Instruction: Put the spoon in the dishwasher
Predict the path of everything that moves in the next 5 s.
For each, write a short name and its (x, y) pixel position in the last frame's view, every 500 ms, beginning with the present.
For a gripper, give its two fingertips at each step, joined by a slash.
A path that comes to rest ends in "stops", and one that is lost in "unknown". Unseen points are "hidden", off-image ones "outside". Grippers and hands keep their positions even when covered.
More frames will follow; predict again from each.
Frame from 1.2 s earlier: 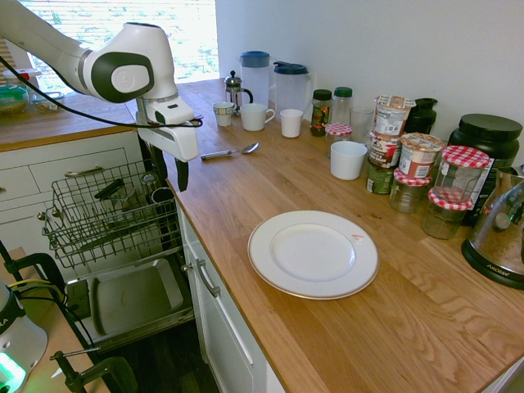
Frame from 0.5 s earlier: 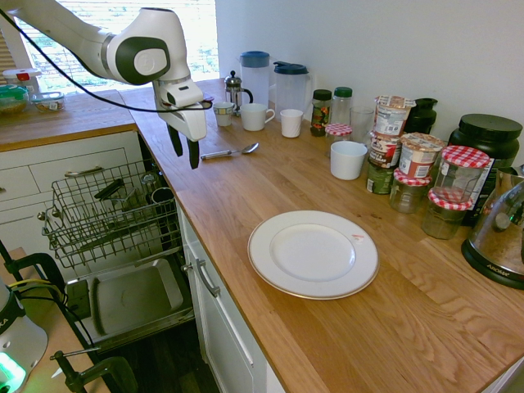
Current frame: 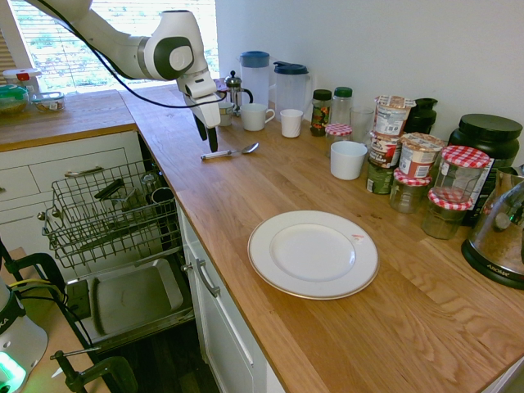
metal spoon: (230, 151) (230, 151) (230, 151) (230, 151) (230, 151) (229, 151) (211, 147) (193, 143) (174, 141) (142, 149) (116, 173)
gripper: (215, 150)/(206, 140) (233, 152)/(226, 141) (241, 158)/(233, 148) (240, 159)/(232, 149) (236, 157)/(230, 149) (237, 156)/(234, 151) (239, 152)/(238, 151) (219, 138)/(218, 137) (178, 142)/(178, 141) (153, 147)/(153, 146) (119, 168)/(118, 168)

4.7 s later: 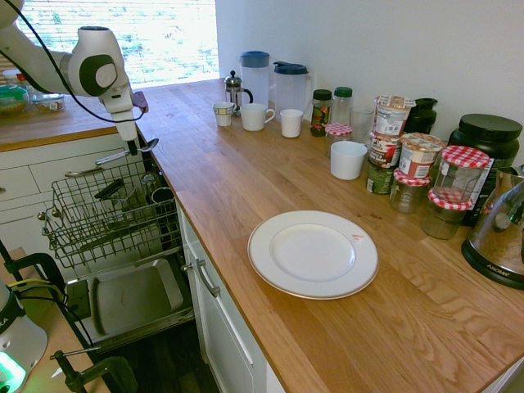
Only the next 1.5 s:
metal spoon: (128, 152) (108, 191) (116, 210) (117, 217)
gripper: (137, 152)/(137, 151) (115, 185)/(115, 185) (121, 211)/(121, 210) (120, 218)/(120, 217)

